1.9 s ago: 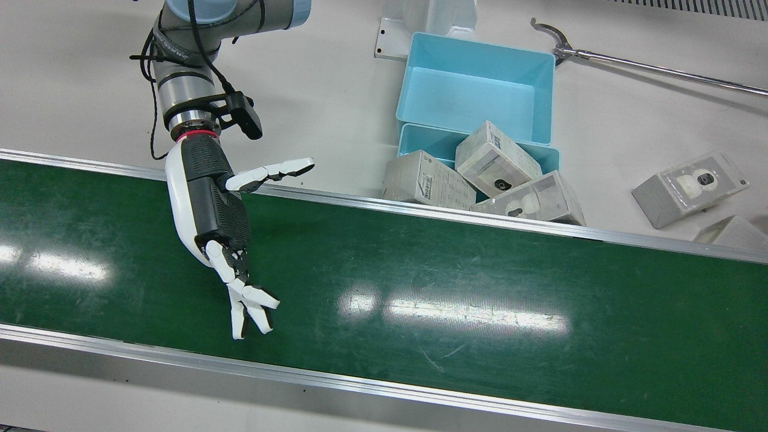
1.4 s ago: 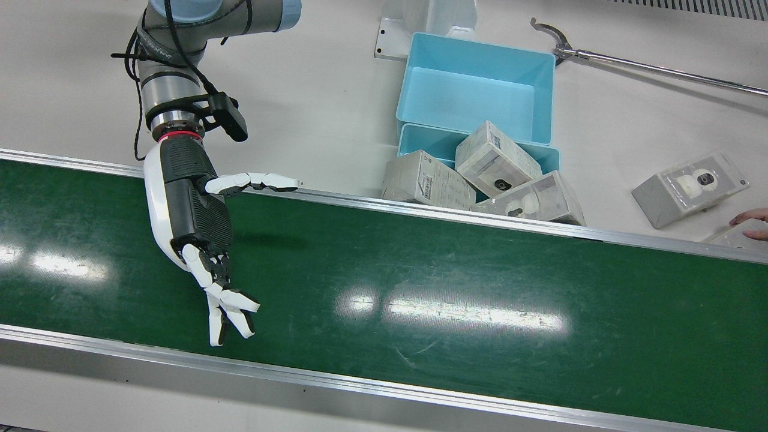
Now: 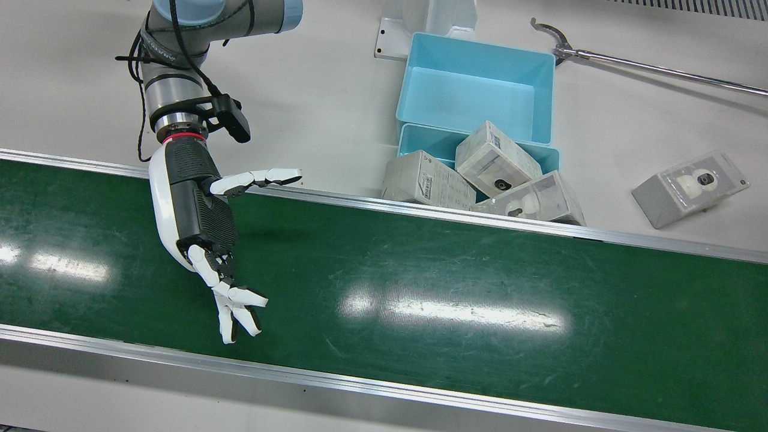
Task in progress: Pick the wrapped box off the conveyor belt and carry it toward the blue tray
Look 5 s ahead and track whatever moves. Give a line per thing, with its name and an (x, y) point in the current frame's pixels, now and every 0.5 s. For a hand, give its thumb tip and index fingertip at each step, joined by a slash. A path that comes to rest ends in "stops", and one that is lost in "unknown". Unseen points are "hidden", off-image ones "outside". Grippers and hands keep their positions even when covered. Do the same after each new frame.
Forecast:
white plastic-wrapped box: hidden hidden hidden hidden hidden (767, 340) (763, 337) (744, 331) (725, 325) (695, 319) (663, 314)
white and black five-fingered robot hand: (301, 174)/(266, 301) (305, 176)/(271, 300) (306, 175)/(273, 299) (307, 174)/(276, 297) (308, 173)/(279, 295) (313, 176)/(287, 291) (314, 180)/(285, 294) (303, 183)/(270, 299) (291, 187)/(256, 303) (285, 190)/(247, 307) (280, 193)/(239, 311)

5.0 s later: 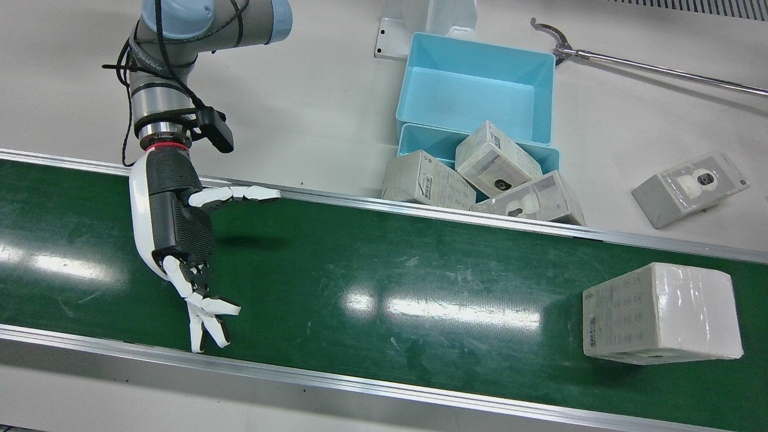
white plastic-wrapped box: (661, 313) (630, 309) (598, 305) (568, 301) (538, 297) (508, 292) (478, 288) (447, 283) (417, 279) (395, 276) (361, 271)

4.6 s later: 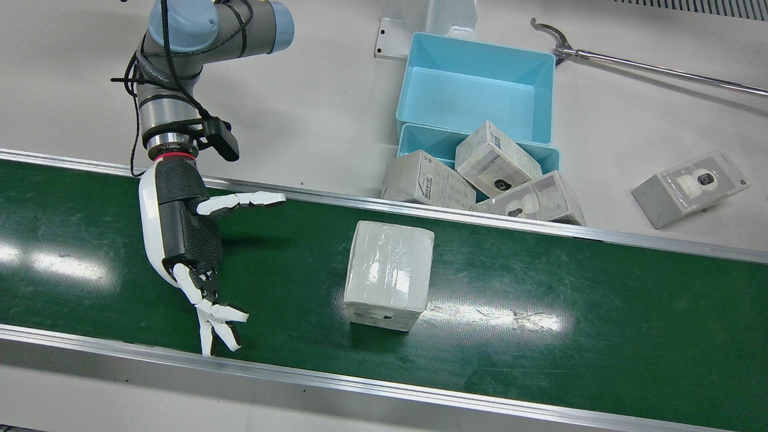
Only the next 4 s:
white plastic-wrapped box: (389, 275) (351, 270) (312, 265) (278, 261) (256, 258) (293, 232) (360, 195) (455, 155) (509, 134)
white and black five-fingered robot hand: (284, 197)/(247, 317) (284, 199)/(247, 318) (284, 201)/(246, 319) (282, 204)/(247, 319) (270, 211)/(249, 312) (294, 190)/(286, 279) (336, 155)/(340, 232) (422, 125)/(441, 191) (475, 110)/(503, 172)

